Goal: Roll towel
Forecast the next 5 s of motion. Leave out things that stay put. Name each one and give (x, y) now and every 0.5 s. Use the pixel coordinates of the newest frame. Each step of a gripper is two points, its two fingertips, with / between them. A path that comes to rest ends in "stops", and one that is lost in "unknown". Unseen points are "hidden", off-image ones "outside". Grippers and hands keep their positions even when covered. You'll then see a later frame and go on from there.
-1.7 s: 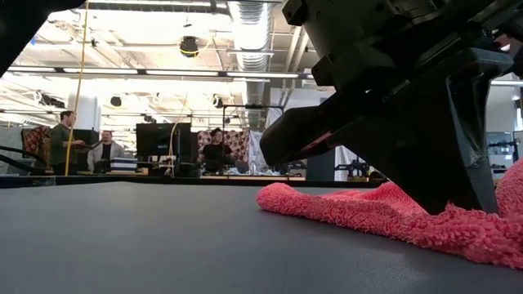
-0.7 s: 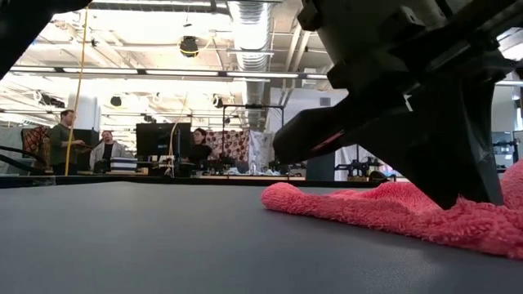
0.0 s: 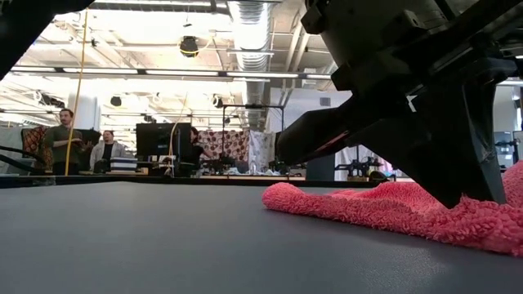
pink towel: (423, 212) (423, 212) (422, 212) (418, 212) (417, 212) (417, 210) (417, 210) (417, 210) (417, 212) (413, 209) (410, 206)
robot's left gripper: (503, 229)/(503, 229) (507, 228)/(507, 228) (509, 228)/(509, 228) outside outside outside outside outside outside (412, 225)/(460, 222) (288, 228)/(311, 236)
robot's right gripper: outside/(519, 133) outside/(512, 179) outside outside outside outside outside outside outside outside outside

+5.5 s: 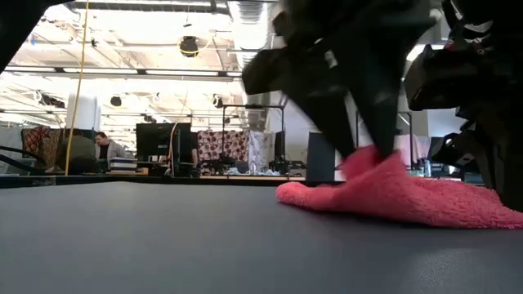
pink towel: (404, 198) (404, 203) (404, 203) (404, 204) (404, 205) (403, 205) (400, 205) (399, 205) (405, 208) (410, 210) (412, 213)
robot's left gripper: (357, 163)/(387, 160) (427, 114)/(470, 101) (363, 167)/(391, 166) (393, 165)/(423, 164) (345, 219)/(368, 230) (370, 225)/(372, 226) (400, 207)/(400, 207) (442, 203)/(442, 203) (494, 194)/(494, 194) outside outside
robot's right gripper: outside outside outside/(521, 221) outside/(520, 221) outside/(520, 222) outside/(521, 223) outside/(518, 218) (513, 167)/(488, 177) outside outside outside

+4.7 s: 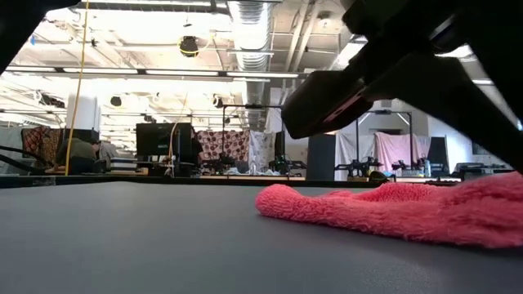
pink towel: (413, 212) (411, 214) (409, 216) (410, 214) (429, 216) (433, 217) (436, 218) (434, 218) (431, 224) (429, 226) (432, 219)
robot's right gripper: outside outside outside/(507, 190) outside outside outside outside outside outside (498, 62)/(489, 73) outside

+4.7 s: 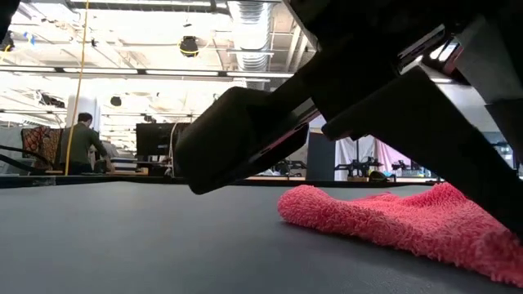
pink towel: (429, 225) (433, 216) (438, 208) (439, 202) (437, 204) (436, 208) (436, 204) (439, 194) (437, 190) (431, 194) (430, 197)
robot's left gripper: outside outside (419, 189)/(419, 189) (415, 191)/(415, 191) (418, 190)/(418, 190) (408, 194)/(408, 194) (409, 175)/(409, 175) (428, 139)/(465, 122) (453, 119)/outside (505, 33)/outside (416, 163)/(471, 147)
robot's right gripper: outside/(519, 5) outside outside outside outside/(513, 168) outside/(504, 214) outside/(511, 241) outside/(499, 240) stops

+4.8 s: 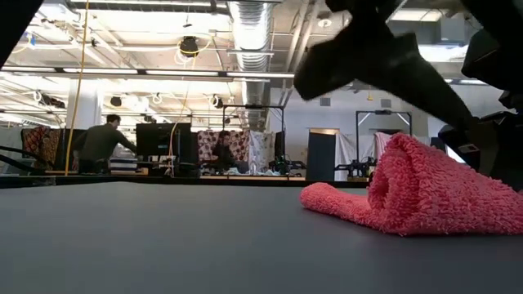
pink towel: (431, 194) (428, 200) (425, 205) (422, 210) (448, 198) (470, 193) (479, 172) (476, 191) (464, 202) (445, 201) (437, 199)
robot's left gripper: (474, 127)/outside (406, 216)/(464, 213) (376, 252)/(424, 261) (367, 259)/(369, 260) (427, 223)/(428, 223) (469, 189)/(469, 189) (489, 135)/(489, 135) (480, 168)/(480, 168) (466, 208)/(466, 208) (379, 228)/(379, 228) (374, 221)/(374, 221)
robot's right gripper: outside/(502, 241) outside/(501, 239) outside/(506, 243) outside/(509, 252) outside outside outside outside outside outside outside

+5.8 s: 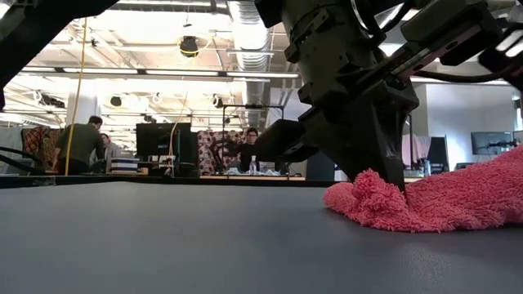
pink towel: (437, 198) (438, 196) (438, 196) (437, 197) (435, 198) (433, 199) (433, 196) (431, 192) stops
robot's left gripper: (379, 218)/(379, 218) (379, 218)/(379, 218) (378, 218)/(378, 218) (378, 219)/(378, 219) (386, 215)/(386, 215) (388, 210)/(389, 210) (397, 205)/(397, 205) (396, 177)/(399, 176) (394, 179)/(433, 164) (422, 95)/(471, 74) (415, 141)/(446, 142)
robot's right gripper: outside outside outside outside outside/(487, 142) outside/(487, 202) (490, 216)/(471, 203) (496, 217)/(487, 213) (507, 224)/(496, 218) (515, 228)/(503, 222) (512, 228)/(501, 222)

